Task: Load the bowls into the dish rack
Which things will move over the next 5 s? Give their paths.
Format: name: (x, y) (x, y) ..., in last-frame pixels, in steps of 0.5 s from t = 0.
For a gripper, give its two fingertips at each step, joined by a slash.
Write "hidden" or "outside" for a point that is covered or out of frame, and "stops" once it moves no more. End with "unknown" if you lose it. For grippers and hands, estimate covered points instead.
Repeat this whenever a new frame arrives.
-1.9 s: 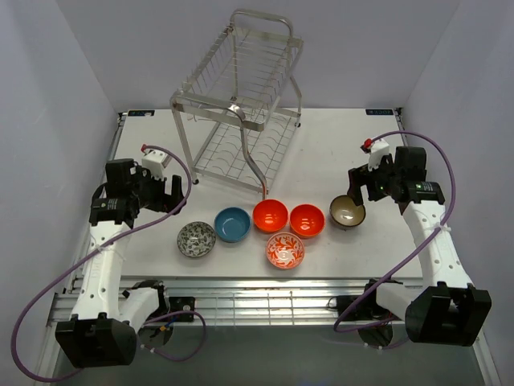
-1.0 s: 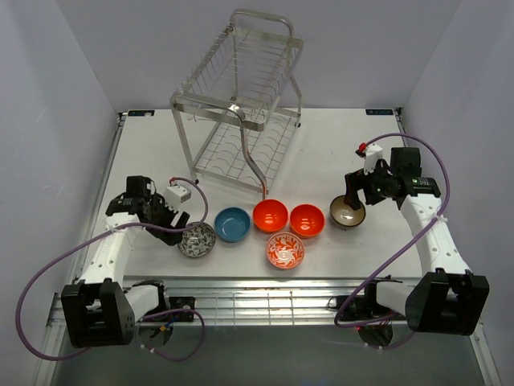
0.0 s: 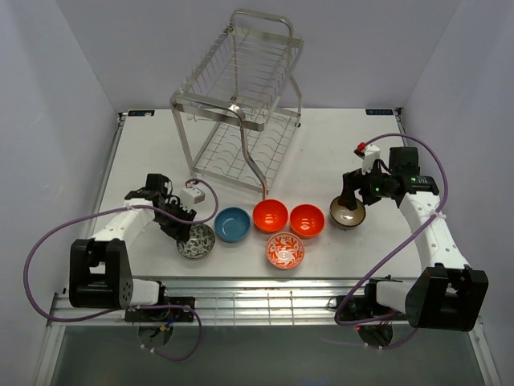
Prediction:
black-and-white floral bowl: (195, 240) (191, 230) (246, 223) (316, 196) (324, 181) (328, 183) (330, 184) (335, 186) (339, 185) (347, 148) (314, 132)
robot's left gripper: (183, 234)/(188, 238) (182, 218)/(182, 218) (244, 205)/(244, 205) (307, 181)/(307, 181) (314, 170)/(314, 170) (317, 171)/(317, 171) (320, 173)/(320, 173) (322, 172)/(325, 176) (318, 136)/(336, 156) (192, 50)/(229, 63) (119, 114)/(152, 107)
robot's right gripper: (339, 201)/(358, 193) (335, 197)/(353, 189) (331, 192)/(348, 182) (339, 187)/(361, 178) (340, 194)/(359, 189) (343, 181)/(356, 180) (344, 179)/(352, 178) (345, 180)/(346, 180) (350, 181)/(350, 181) (363, 144)/(364, 144) (327, 123)/(327, 122)

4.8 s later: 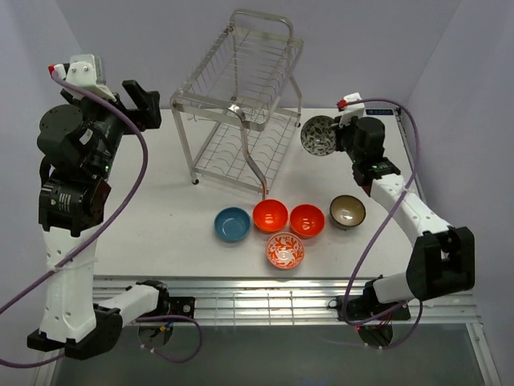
black-and-white floral bowl: (320, 135) (300, 127) (284, 117) (281, 114) stops
robot's left gripper: (119, 93)/(157, 90) (129, 146)/(155, 136) (128, 159)/(153, 149) (124, 163)/(147, 152) (120, 164)/(143, 153) (120, 167)/(143, 156) (122, 167)/(144, 157) (121, 167)/(144, 157) (134, 178)/(156, 180) (190, 216)/(200, 235) (222, 224)/(230, 237)
robot's right gripper: (337, 128)/(337, 128) (318, 111)/(319, 111) (301, 107)/(301, 107) (290, 109)/(291, 108) (290, 102)/(290, 102) (288, 103)/(288, 103) (283, 113)/(290, 107) (287, 117)/(301, 106) (306, 120)/(330, 107) (322, 155)/(344, 138) (353, 167)/(377, 155)

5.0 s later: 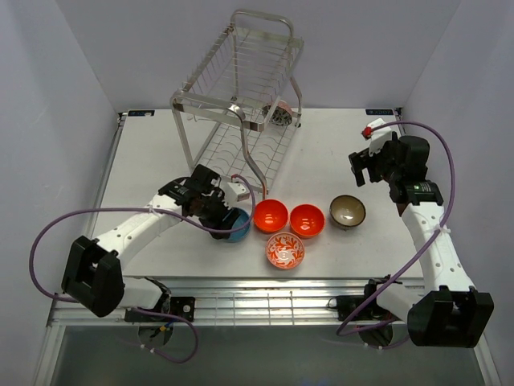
orange-and-white patterned bowl: (285, 250) (285, 250) (285, 250) (285, 250) (285, 250) (285, 250) (285, 250) (285, 250) (286, 253) (297, 252) (323, 198)
robot's left gripper: (220, 224)/(229, 237) (210, 217)/(222, 226) (230, 219)/(239, 232) (274, 232)/(275, 249) (295, 235)/(292, 244) (292, 234)/(289, 243) (292, 232)/(290, 241) (291, 232)/(289, 240) (289, 238)/(288, 243) (300, 236)/(300, 238) (318, 180)/(319, 182)
robot's right gripper: (352, 168)/(376, 155) (350, 170)/(374, 158) (353, 171)/(376, 160) (353, 172)/(377, 161) (354, 172)/(378, 162) (353, 176)/(376, 165) (354, 178)/(377, 167) (354, 178)/(377, 167) (355, 178)/(377, 167) (358, 175)/(381, 167) (370, 159)/(393, 154)

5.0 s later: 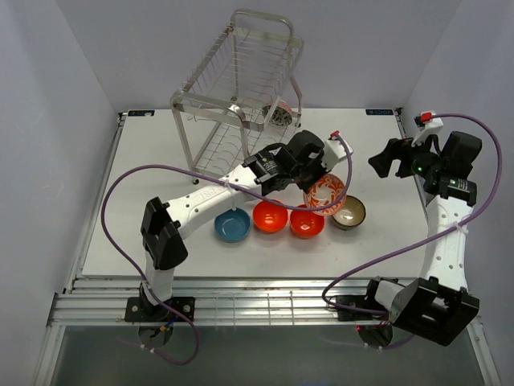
orange-and-white patterned bowl: (325, 195) (326, 167) (331, 166) (335, 169) (334, 169) (340, 166) (328, 152) (306, 146) (285, 135) (280, 125) (275, 120)
robot's left gripper: (317, 178)/(318, 180) (311, 154)/(313, 155) (316, 154)/(318, 155) (322, 158)/(323, 159) (321, 155)/(325, 158) (319, 119)/(336, 130) (143, 37)/(174, 30) (81, 95)/(110, 77) (97, 139)/(121, 122) (99, 152)/(121, 135) (100, 156)/(121, 138)
robot's right gripper: (370, 159)/(394, 154) (361, 169)/(379, 164) (341, 163)/(357, 158) (343, 159)/(348, 158) (346, 159)/(347, 159) (356, 158)/(356, 158) (341, 137)/(342, 137) (320, 130)/(320, 130) (296, 124)/(296, 124) (290, 114)/(290, 114) (283, 111)/(283, 111)

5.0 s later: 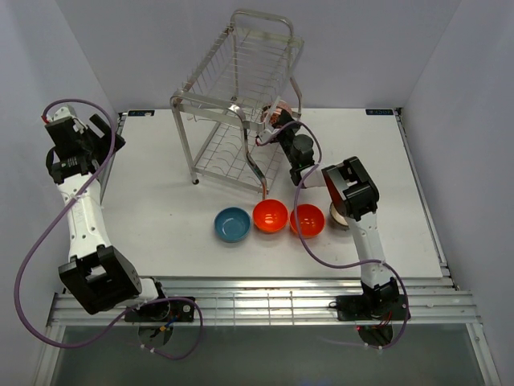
robot's left gripper: (100, 156)/(121, 138) (101, 158)/(122, 141) (100, 158)/(121, 141) (101, 159)/(122, 141) (101, 159)/(122, 141) (102, 158)/(123, 142) (115, 157)/(137, 147) (132, 158)/(155, 162) (145, 167)/(165, 177) stops
robot's right gripper: (282, 111)/(282, 111) (277, 109)/(277, 109) (277, 109)/(277, 109) (275, 125)/(279, 117) (279, 124)/(288, 111) (287, 123)/(300, 108) (342, 104)/(368, 87) (358, 175)/(378, 157) (353, 204)/(370, 190) (353, 212)/(365, 205) (356, 214)/(361, 211)

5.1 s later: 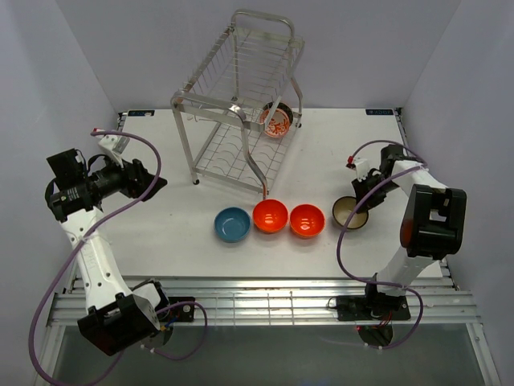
brown bowl with dark rim: (350, 213) (353, 176) (325, 161) (306, 143) (296, 136) (287, 130) (280, 124) (277, 122) (275, 123) (275, 128) (274, 131)
robot's left gripper: (147, 170)/(166, 179) (145, 165)/(163, 172) (141, 158)/(160, 162) (140, 160)/(159, 163) (140, 163)/(159, 165) (139, 165)/(158, 167) (139, 166)/(158, 167) (139, 168)/(158, 169) stops
robot's right gripper: (357, 211)/(358, 210) (364, 169)/(365, 168) (341, 145)/(342, 144) (316, 134)/(317, 133) (308, 121)/(309, 120) (297, 118)/(298, 118) (292, 112)/(293, 111) (289, 106)/(290, 105) (285, 109)/(286, 108) (283, 110)/(284, 110) (280, 117)/(281, 116)

